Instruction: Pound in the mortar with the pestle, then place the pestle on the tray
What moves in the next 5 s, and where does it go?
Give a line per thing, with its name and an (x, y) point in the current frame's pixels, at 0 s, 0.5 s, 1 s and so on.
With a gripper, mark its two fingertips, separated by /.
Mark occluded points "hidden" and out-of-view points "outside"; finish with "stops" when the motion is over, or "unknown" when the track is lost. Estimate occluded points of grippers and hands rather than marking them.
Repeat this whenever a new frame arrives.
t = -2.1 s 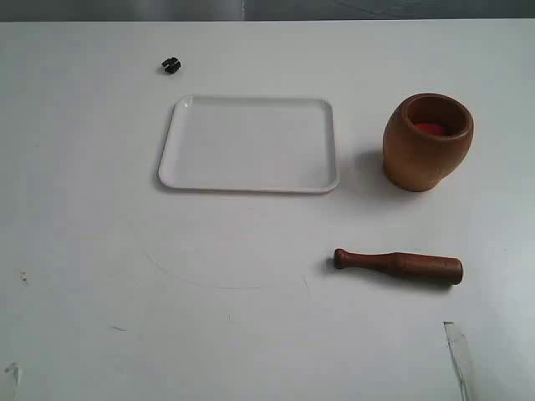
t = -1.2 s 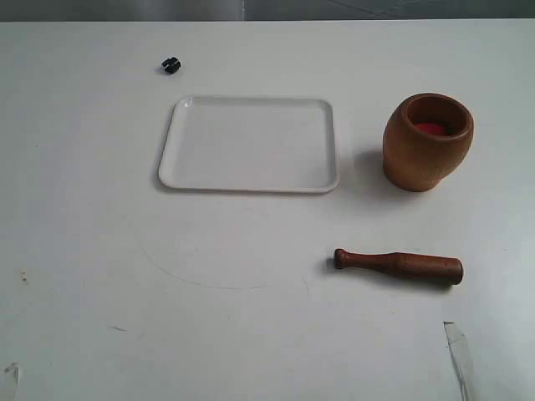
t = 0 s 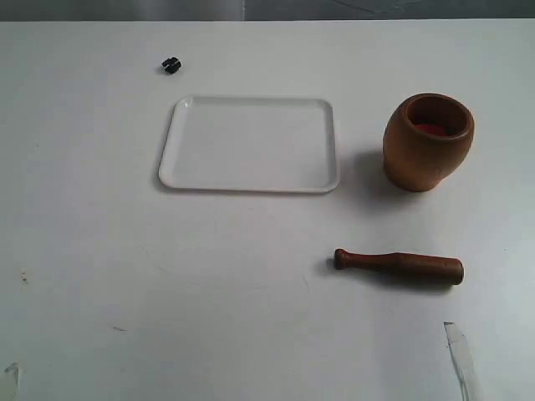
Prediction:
brown wooden pestle: (399, 267) (399, 267) (399, 267) (399, 267) (399, 267) (373, 179) (427, 112) (479, 71) (447, 82) (458, 65) (463, 51)
robot's right gripper: outside (402, 174)/(402, 174) (365, 305)/(366, 260) (355, 274)/(357, 223) (364, 280)/(366, 233) (343, 223)/(345, 204) outside (469, 39)/(492, 39) (432, 64)/(452, 63) outside (426, 75)/(446, 73)

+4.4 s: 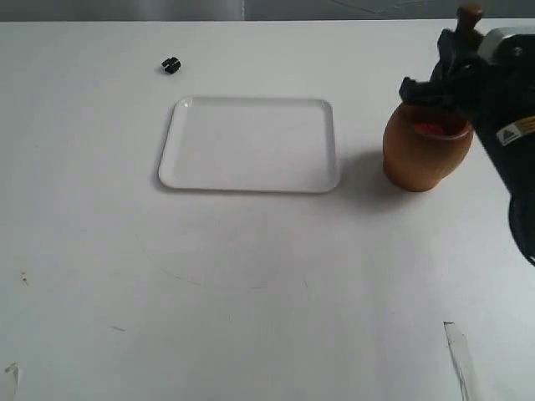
brown wooden pestle: (457, 68) (462, 54) (466, 41) (436, 92) (465, 48) (454, 64) (443, 74) (436, 89) (409, 29) (373, 47) (366, 61)
robot's right gripper: (448, 33)/(470, 32) (428, 75)/(449, 72) outside (421, 77)/(441, 74) outside (421, 79)/(441, 74) outside (413, 82)/(433, 78) outside outside (280, 12)/outside

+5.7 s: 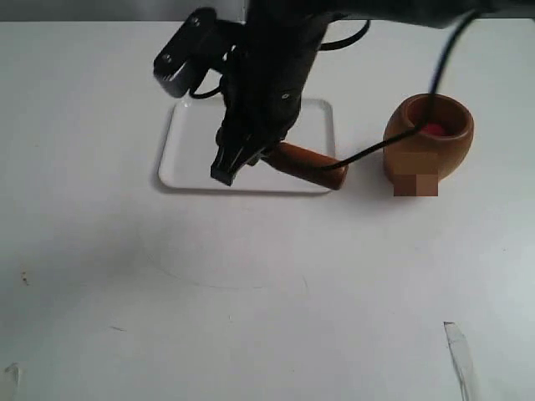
brown wooden pestle: (285, 159) (275, 149) (271, 130) (273, 107) (274, 103) stops
robot's right gripper: (246, 154)/(256, 137) (239, 164)/(244, 148) (250, 101)/(256, 89) (229, 36)/(229, 36) outside (431, 172)/(431, 172) (411, 223)/(411, 223) (417, 249)/(417, 249) (424, 238)/(424, 238) (507, 247)/(507, 247) outside

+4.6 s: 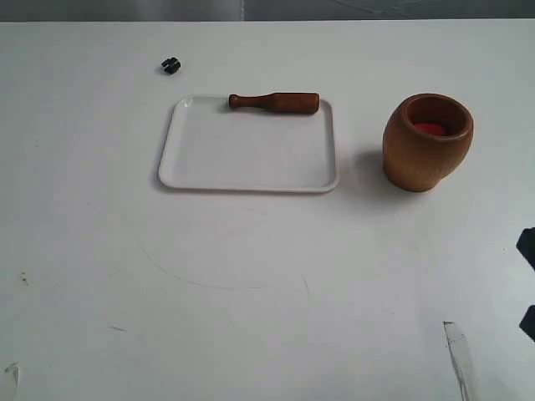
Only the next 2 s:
robot's right gripper: (526, 241)/(526, 241) outside outside outside outside

